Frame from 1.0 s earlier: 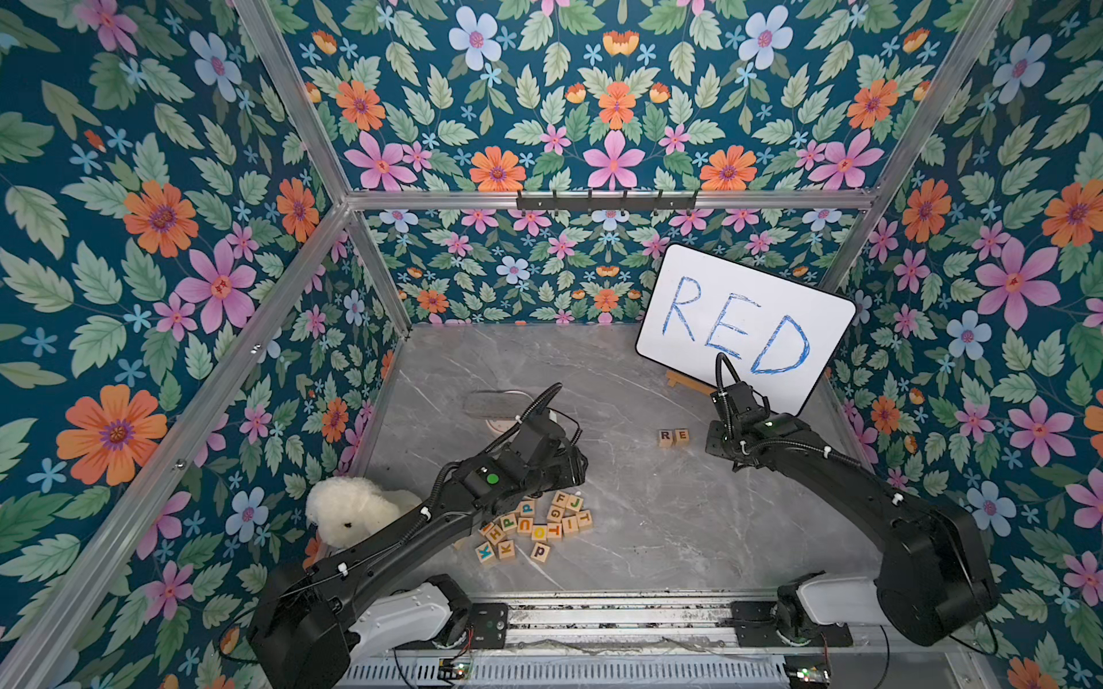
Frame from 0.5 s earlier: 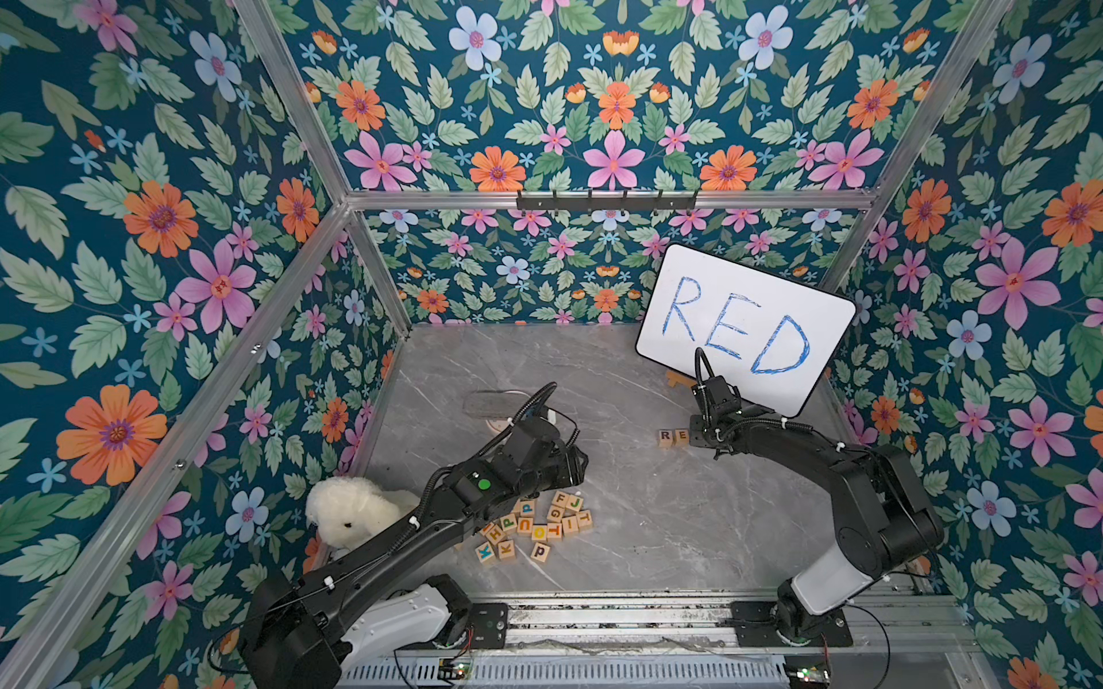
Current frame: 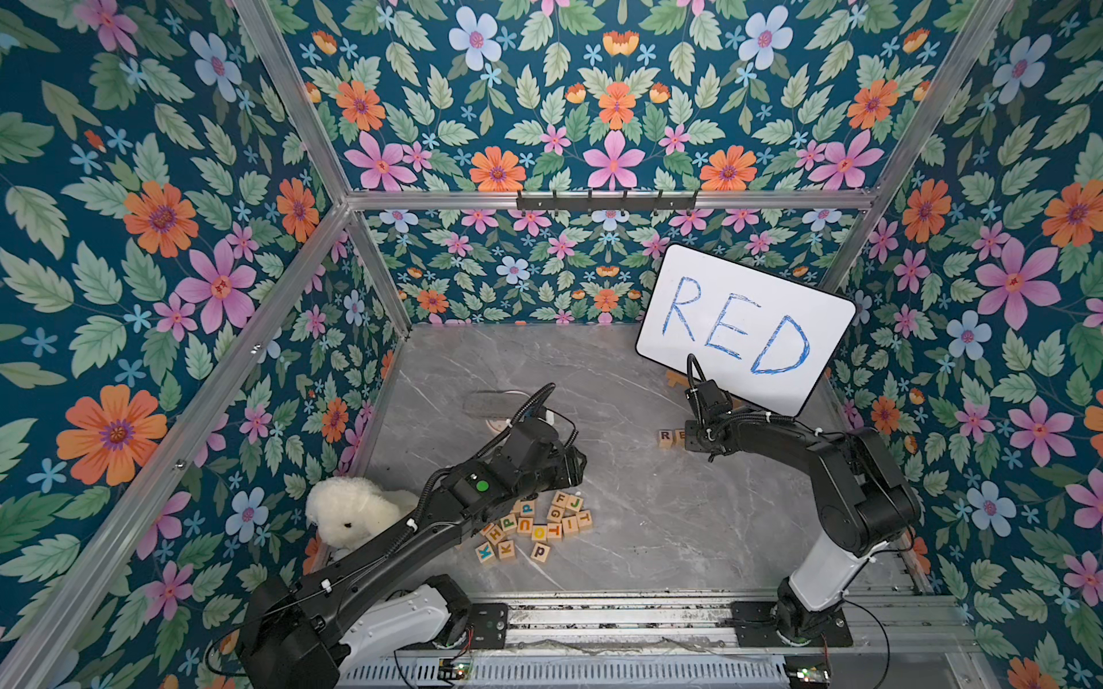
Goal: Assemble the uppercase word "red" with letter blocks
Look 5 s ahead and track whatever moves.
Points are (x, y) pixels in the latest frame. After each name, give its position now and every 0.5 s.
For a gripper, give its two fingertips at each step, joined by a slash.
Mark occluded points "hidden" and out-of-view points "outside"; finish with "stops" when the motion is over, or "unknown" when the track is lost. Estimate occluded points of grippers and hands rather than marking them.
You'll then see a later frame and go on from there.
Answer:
robot's left gripper: (559, 464)/(585, 460) (558, 466)/(584, 462) (558, 468)/(584, 464) (560, 462)/(586, 458) (591, 455)/(618, 456) (663, 469)/(687, 478) (661, 468)/(686, 478) (636, 422)/(672, 452) (536, 379)/(582, 395) (440, 401)/(485, 392) (422, 436)/(465, 424)
robot's right gripper: (696, 439)/(709, 440) (693, 441)/(708, 441) (693, 441)/(709, 442) (694, 440)/(713, 442) (710, 418)/(733, 421) (749, 434)/(773, 442) (771, 443)/(796, 453) (772, 429)/(805, 439) (759, 419)/(802, 426) (751, 427)/(801, 434) (753, 437)/(800, 446)

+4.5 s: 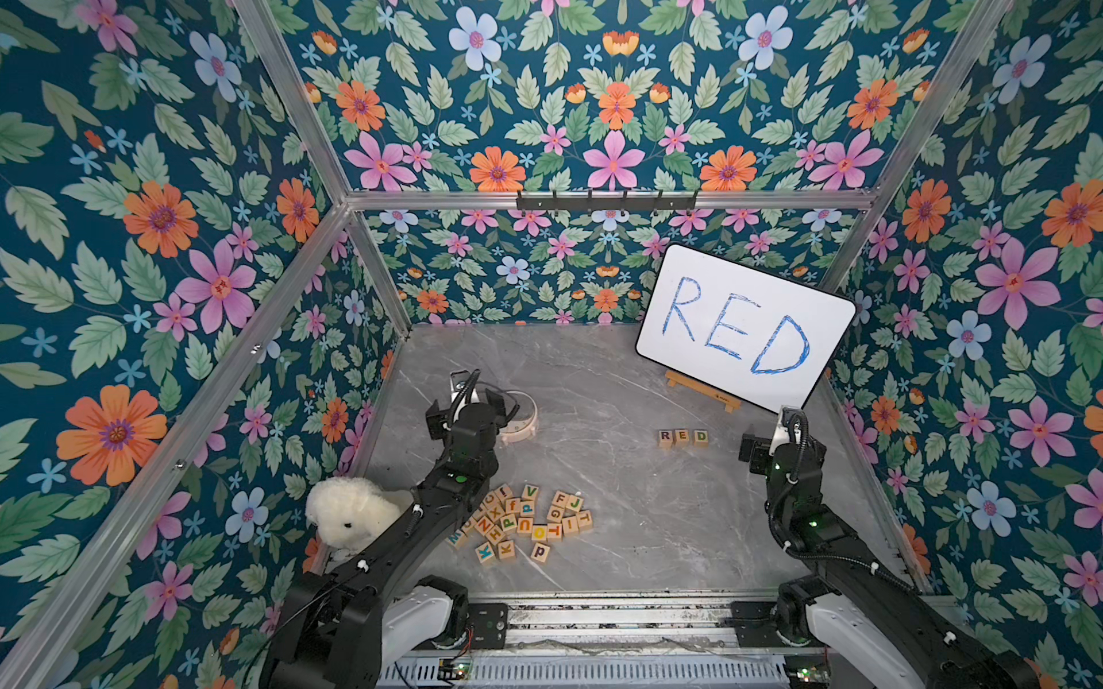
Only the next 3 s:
robot's left gripper: (440, 401)/(485, 392) (422, 436)/(465, 424) (418, 445)/(461, 431) (416, 432)/(459, 419) (424, 427)/(465, 417) stops

